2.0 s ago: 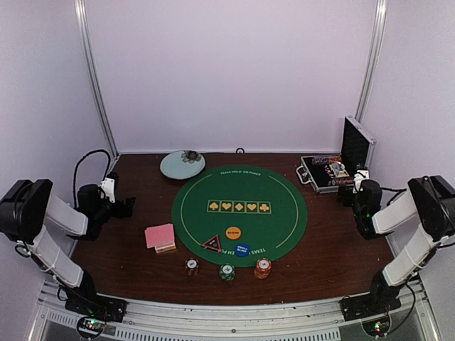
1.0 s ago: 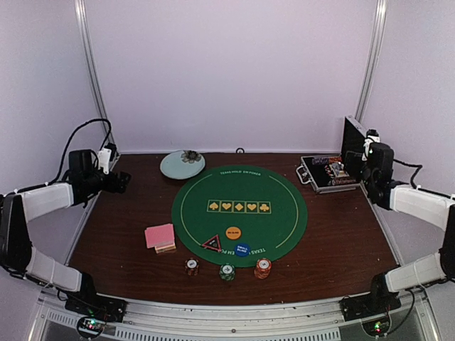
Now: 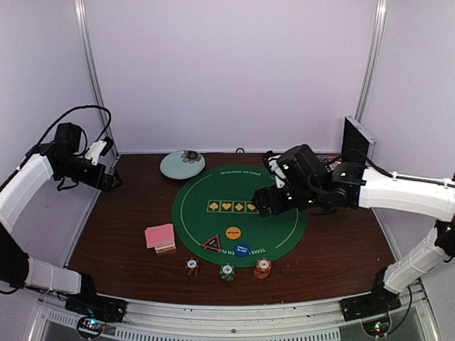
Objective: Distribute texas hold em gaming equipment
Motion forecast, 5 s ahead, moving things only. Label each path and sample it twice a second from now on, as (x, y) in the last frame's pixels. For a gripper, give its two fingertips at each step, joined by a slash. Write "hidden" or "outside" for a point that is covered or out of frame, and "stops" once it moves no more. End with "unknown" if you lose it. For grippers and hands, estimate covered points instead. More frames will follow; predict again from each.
red and black triangular marker: (212, 244) hidden hidden (211, 244) (208, 243) (198, 231) (190, 218) (186, 212) stops
robot's right gripper: (253, 202)/(278, 193) (207, 247)/(225, 234) (211, 255)/(224, 245) (213, 256)/(222, 249) (211, 253)/(218, 248) (203, 236)/(208, 233) (193, 222)/(199, 219) (187, 217)/(196, 212) (206, 213)/(227, 203) (225, 236)/(243, 228) (227, 239)/(243, 233)

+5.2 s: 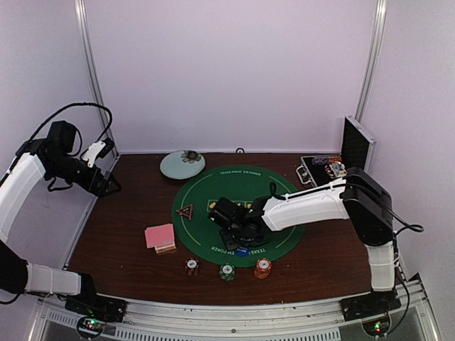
blue small blind button: (242, 249) (242, 249) (242, 249) (242, 249) (242, 249) (242, 249) (242, 249) (242, 249) (243, 250) (244, 251) (253, 253)
robot's right gripper: (228, 240)/(243, 234) (228, 236)/(239, 232) (232, 220)/(242, 217) (238, 198)/(248, 196) (238, 187)/(247, 186) (236, 183)/(250, 181) (226, 203)/(242, 196) (233, 246)/(246, 235) (230, 249)/(240, 239) (234, 248)/(241, 242) (251, 245)/(258, 240)

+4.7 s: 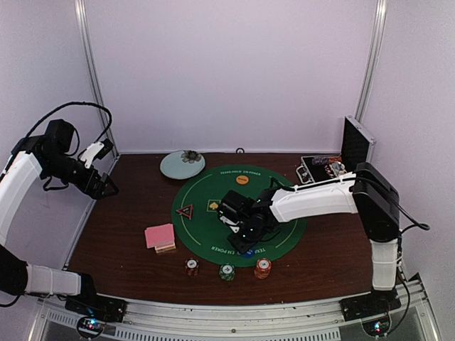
blue small blind button: (247, 251) (256, 254) (256, 254) hidden hidden (261, 248) (261, 248) hidden hidden hidden hidden
robot's right gripper: (238, 247)/(245, 241) (255, 244)/(262, 238) (250, 250)/(266, 235) (250, 259)/(267, 242) (249, 261)/(264, 245) (255, 252)/(269, 239) (255, 242)/(273, 226) (256, 253)/(277, 233) (253, 269)/(273, 249) (254, 273)/(271, 257) (256, 272)/(268, 260)

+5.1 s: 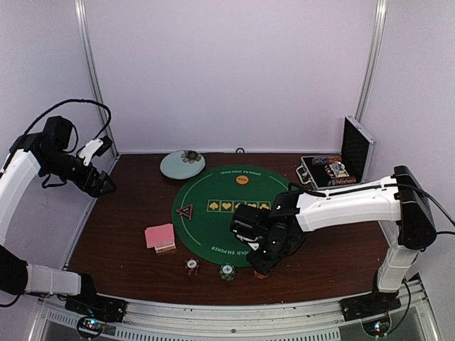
robot's right gripper: (257, 271)/(268, 261) (258, 270)/(268, 261) (253, 255)/(263, 246) (244, 190)/(255, 185) (250, 184)/(260, 181) (254, 186)/(263, 183) (249, 186)/(264, 182) (246, 178)/(267, 171) (242, 237)/(267, 220) (252, 263)/(274, 248) (253, 269)/(273, 255)

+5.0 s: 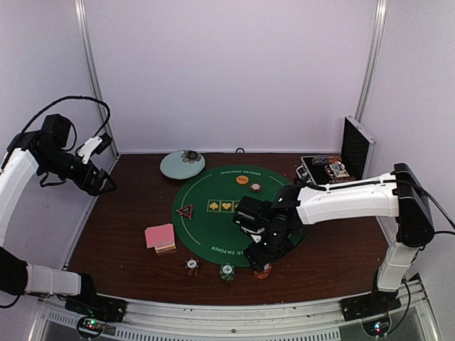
small stack of red poker chips: (264, 267) (264, 267) (264, 267) (264, 267) (263, 265) (259, 254) (208, 238) stops
robot's right gripper: (253, 269)/(273, 255) (253, 270)/(270, 258) (254, 271)/(270, 259) (255, 271)/(270, 260) (258, 269)/(268, 261) (248, 256)/(259, 248) (198, 238)/(209, 232) (198, 229)/(208, 224) (195, 228)/(205, 224) (196, 227)/(206, 222) (199, 234)/(209, 229)

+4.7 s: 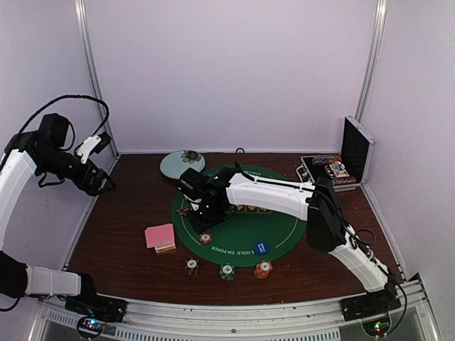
robot's right gripper: (197, 230)/(207, 225) (198, 235)/(209, 230) (199, 236)/(210, 230) (198, 238)/(214, 228) (228, 227)/(250, 215) (258, 268)/(280, 253) (252, 272)/(272, 258) (253, 271)/(269, 259) (254, 271)/(268, 260) stops

